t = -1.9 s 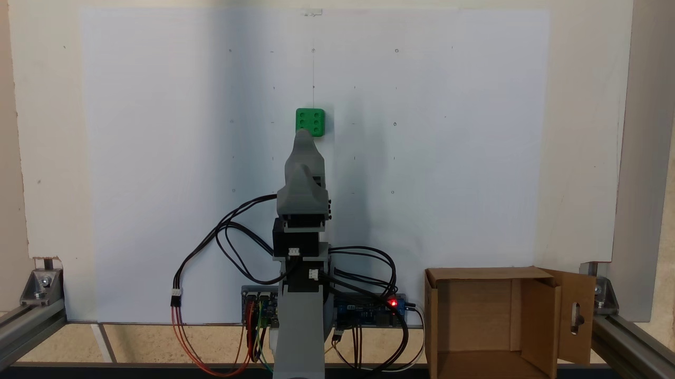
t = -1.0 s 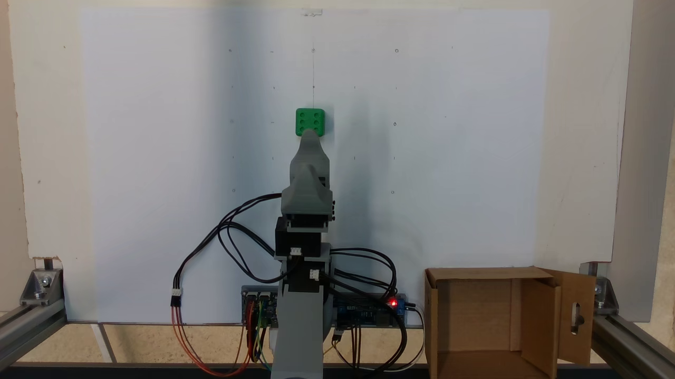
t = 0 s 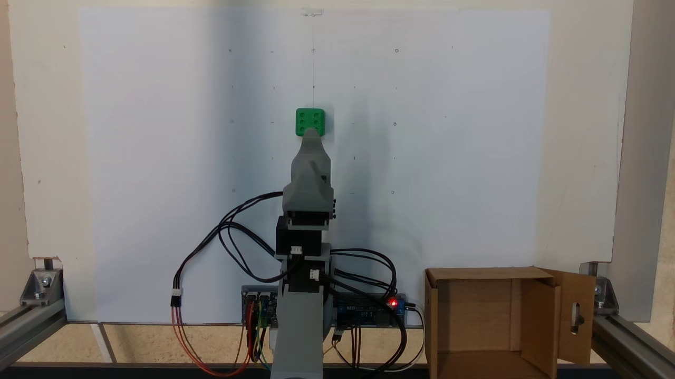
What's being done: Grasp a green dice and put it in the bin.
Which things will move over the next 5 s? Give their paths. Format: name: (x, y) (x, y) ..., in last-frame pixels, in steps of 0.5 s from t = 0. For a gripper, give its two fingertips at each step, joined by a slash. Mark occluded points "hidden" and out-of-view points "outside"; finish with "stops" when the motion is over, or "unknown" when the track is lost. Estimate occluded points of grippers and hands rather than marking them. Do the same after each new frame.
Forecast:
gripper: (301, 207)/(306, 170) (305, 116)/(310, 112) (298, 89)/(303, 112) (305, 85)/(308, 124) (309, 61)/(311, 105) (312, 65)/(313, 108) (312, 68)/(313, 110) (314, 68)/(314, 109) stops

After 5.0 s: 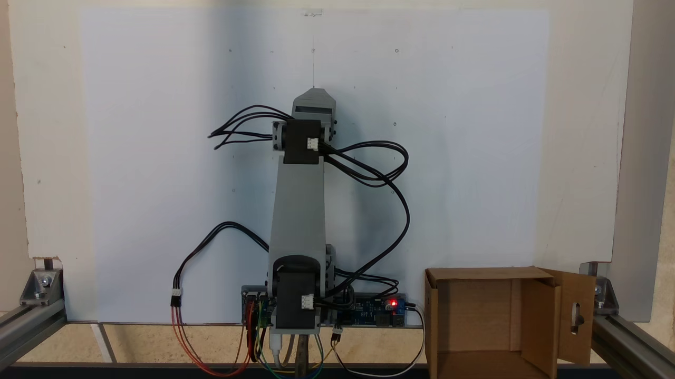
green dice: hidden hidden hidden hidden (484, 270) (488, 316) (494, 299) (494, 328) (494, 334) stops
gripper: (317, 66)/(315, 105) (315, 74)/(313, 101) (319, 78)/(317, 98) (362, 118)/(355, 133) (559, 288)/(536, 286) (552, 336)/(529, 335) (551, 325)/(514, 328) (613, 333)/(564, 323) (477, 97)/(443, 113) (334, 91)/(327, 110) (316, 105)/(314, 112)

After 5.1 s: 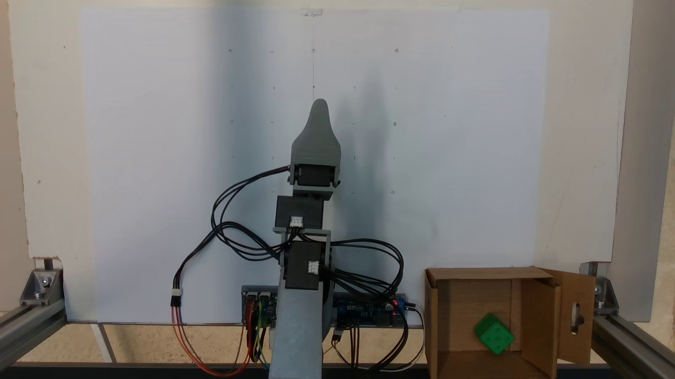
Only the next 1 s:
gripper: (315, 111)/(313, 112) (311, 162)/(310, 139) (307, 216)/(307, 175)

